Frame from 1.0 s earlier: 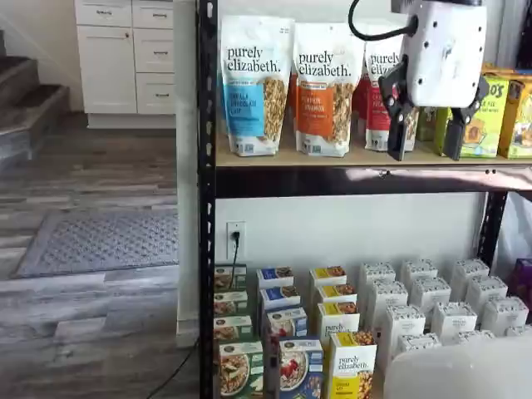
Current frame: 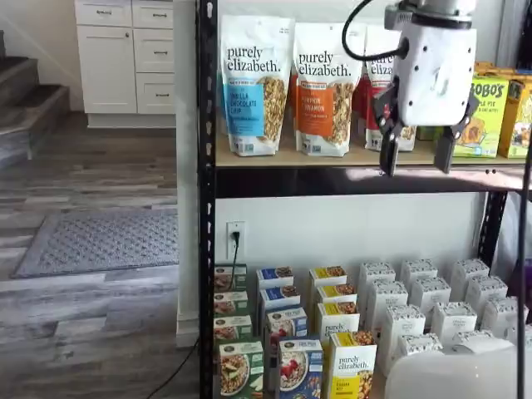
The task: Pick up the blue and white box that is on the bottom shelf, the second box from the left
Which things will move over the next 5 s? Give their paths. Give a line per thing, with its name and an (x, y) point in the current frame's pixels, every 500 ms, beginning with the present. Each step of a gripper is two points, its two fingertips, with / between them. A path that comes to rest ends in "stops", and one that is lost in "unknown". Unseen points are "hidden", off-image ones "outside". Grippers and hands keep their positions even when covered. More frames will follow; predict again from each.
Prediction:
robot gripper: (388, 175)/(444, 173) (371, 212)/(424, 210) (356, 250)/(406, 247) (341, 282)/(388, 280) (327, 308)/(371, 306) (315, 333)/(359, 331) (304, 353)/(345, 350) (298, 361)/(338, 357) (294, 363)/(333, 360) (291, 365)/(328, 362) (289, 366)/(325, 363)

